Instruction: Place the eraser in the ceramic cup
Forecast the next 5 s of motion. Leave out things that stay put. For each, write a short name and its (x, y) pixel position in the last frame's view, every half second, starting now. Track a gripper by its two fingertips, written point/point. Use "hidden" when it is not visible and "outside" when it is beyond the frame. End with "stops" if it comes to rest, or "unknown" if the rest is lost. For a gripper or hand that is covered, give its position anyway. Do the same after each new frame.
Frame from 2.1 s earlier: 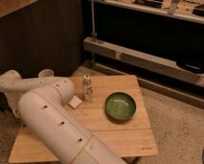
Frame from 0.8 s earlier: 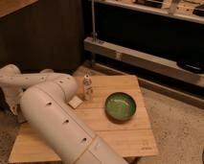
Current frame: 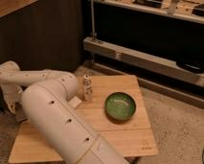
grey rectangular eraser: (20, 114) (27, 114) (24, 109) (22, 100) (33, 88) (50, 83) (64, 83) (63, 83) (62, 82) (61, 82) (60, 80)
robot's right gripper: (22, 111)/(15, 114) (27, 112)/(26, 112) (19, 107)/(18, 107) (15, 99)/(13, 99) (28, 82)/(27, 83) (47, 77)/(45, 77) (64, 78)/(63, 78) (66, 81)/(64, 81) (54, 78)/(53, 78) (59, 76)/(58, 76) (56, 75)/(54, 75)

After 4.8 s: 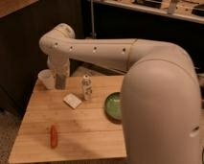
grey rectangular eraser: (61, 82) (59, 78) (59, 72) (57, 70) (56, 68) (54, 66) (53, 64) (52, 64) (52, 65) (51, 66) (50, 67)
robot's right gripper: (58, 76)/(57, 76) (57, 72)/(55, 72) (56, 67)/(55, 66) (54, 57)/(53, 57) (55, 54)/(54, 54) (52, 56)/(51, 56) (50, 58)/(48, 58) (48, 60)/(47, 60) (47, 61)/(45, 61) (46, 62)/(44, 62) (45, 63)/(44, 63)

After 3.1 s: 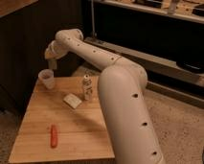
grey rectangular eraser: (53, 64) (52, 64) (51, 65) (51, 66) (50, 67) (50, 67) (49, 68) (49, 69) (48, 70) (48, 71) (47, 68)
robot's right gripper: (49, 58)/(48, 58) (47, 60)/(46, 60) (46, 61)/(45, 61) (45, 62)/(44, 62) (45, 63)/(44, 63) (44, 63)/(43, 63) (44, 64)/(43, 64) (44, 64)/(43, 64) (44, 64)/(42, 64) (44, 65)/(43, 65) (43, 62)/(41, 63)

